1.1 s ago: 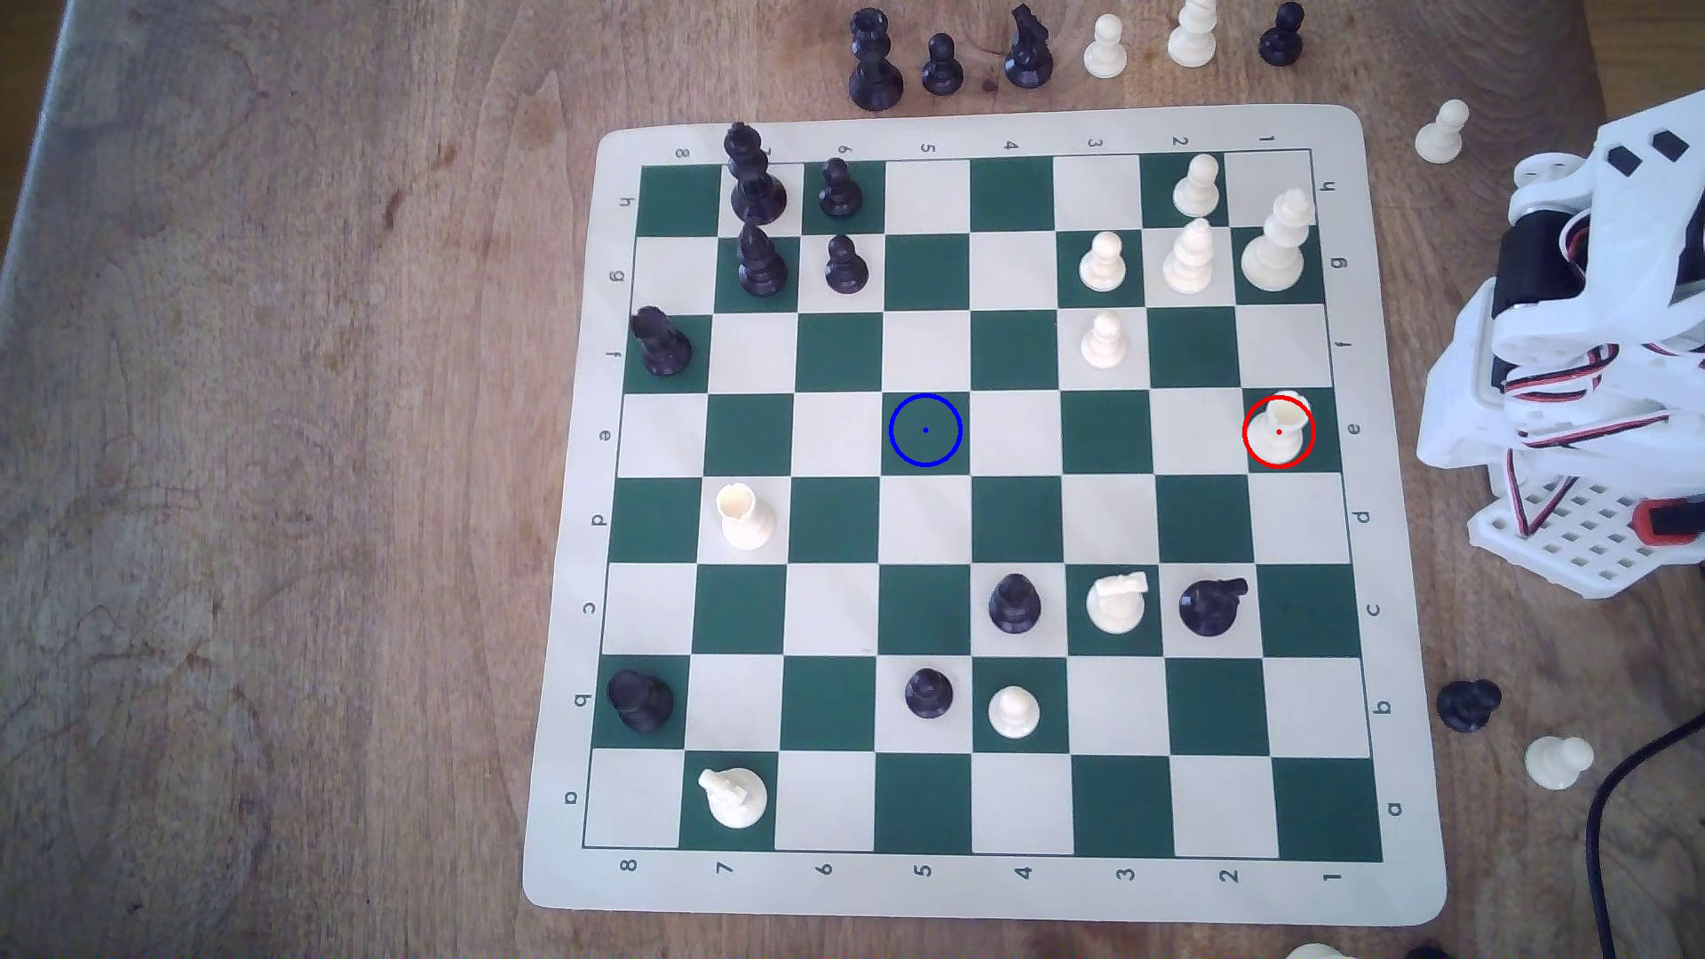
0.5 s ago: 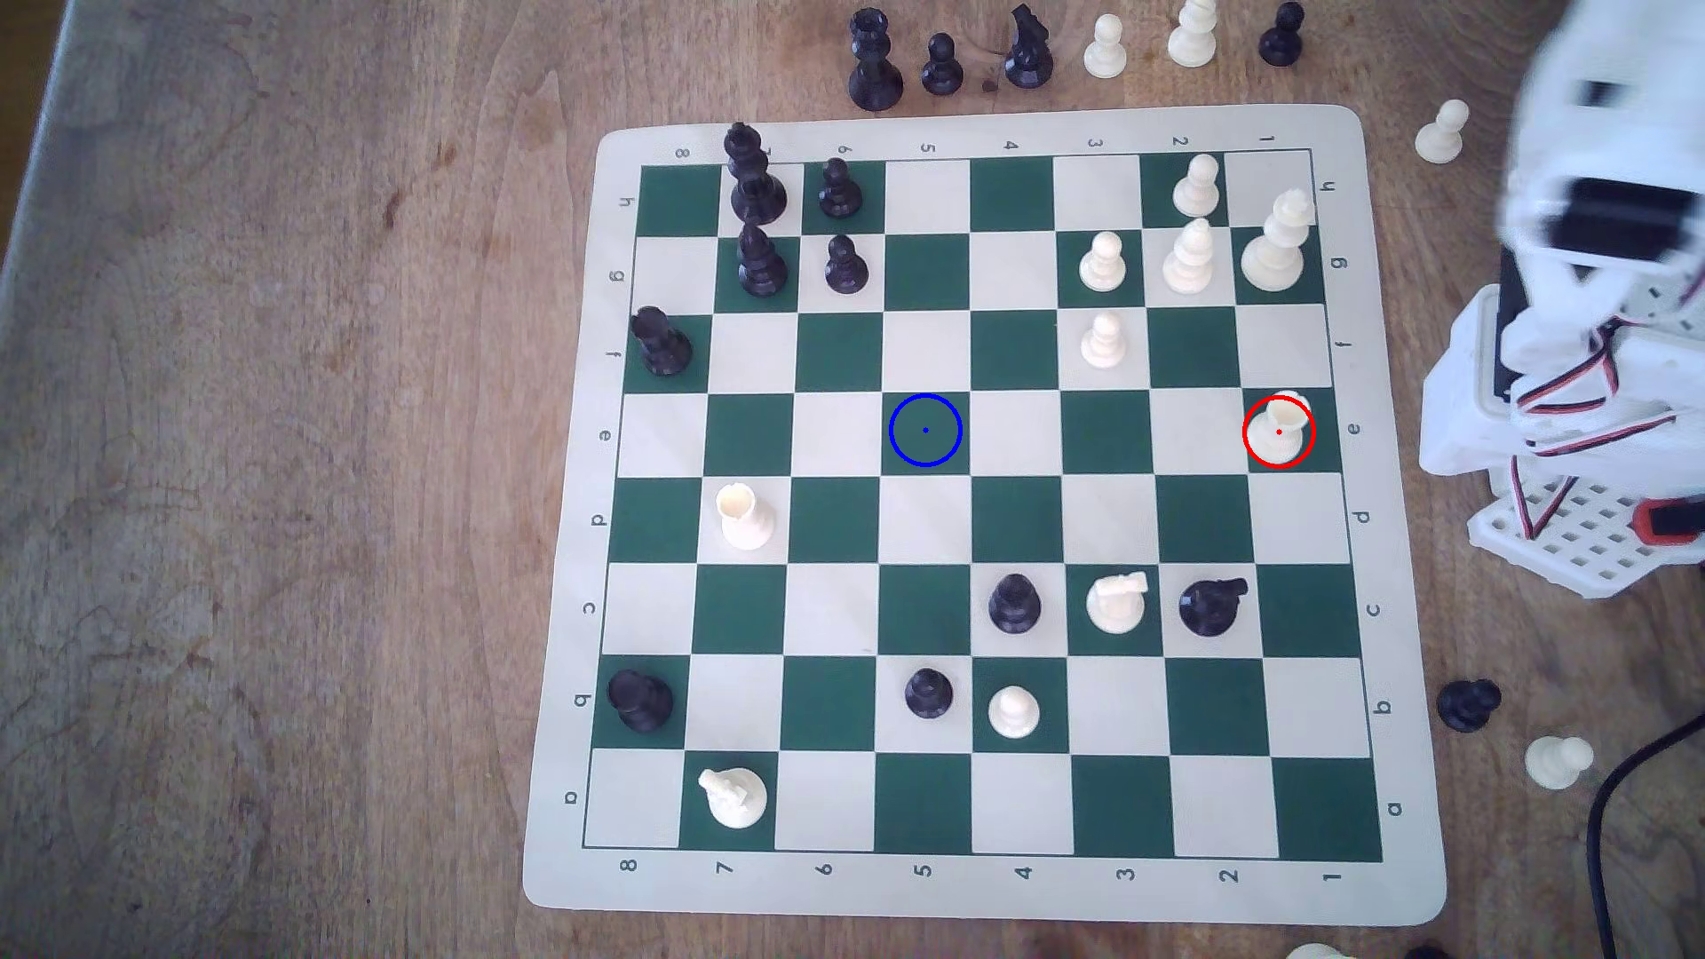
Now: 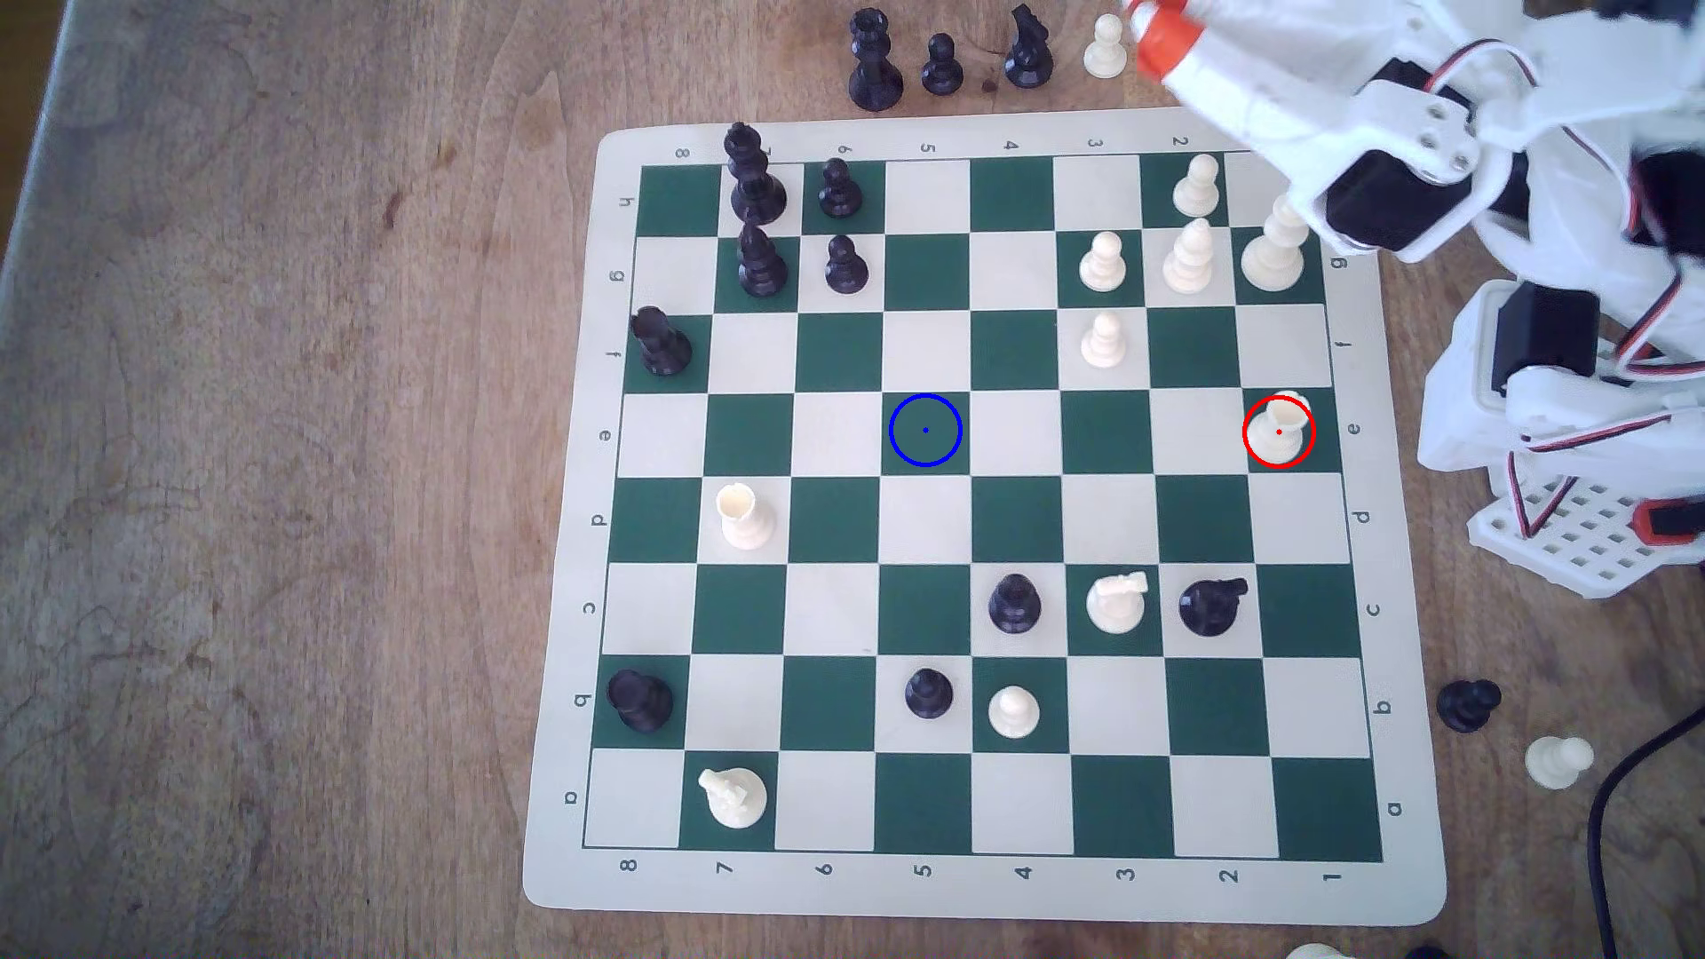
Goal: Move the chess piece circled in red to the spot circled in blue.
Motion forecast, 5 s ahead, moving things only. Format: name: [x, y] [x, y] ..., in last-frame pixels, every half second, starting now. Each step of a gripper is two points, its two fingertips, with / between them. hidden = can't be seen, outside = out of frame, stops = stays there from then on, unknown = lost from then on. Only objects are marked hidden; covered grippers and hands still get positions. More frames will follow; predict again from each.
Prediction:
white rook: [1281, 426] [1281, 426] [1281, 426] [1281, 426] hidden hidden hidden hidden [990, 417] [924, 426] [924, 429]
gripper: [1109, 8]/[1109, 8] [1259, 208]/[1256, 218] [1331, 316]/[1313, 369] [1309, 374]/[1299, 432] [1285, 390]/[1278, 445] [1283, 405]/[1281, 429] [1298, 387]/[1298, 408] [1158, 349]/[1158, 371] [981, 388]/[980, 409] [925, 395]/[924, 415] [928, 399]/[927, 436]

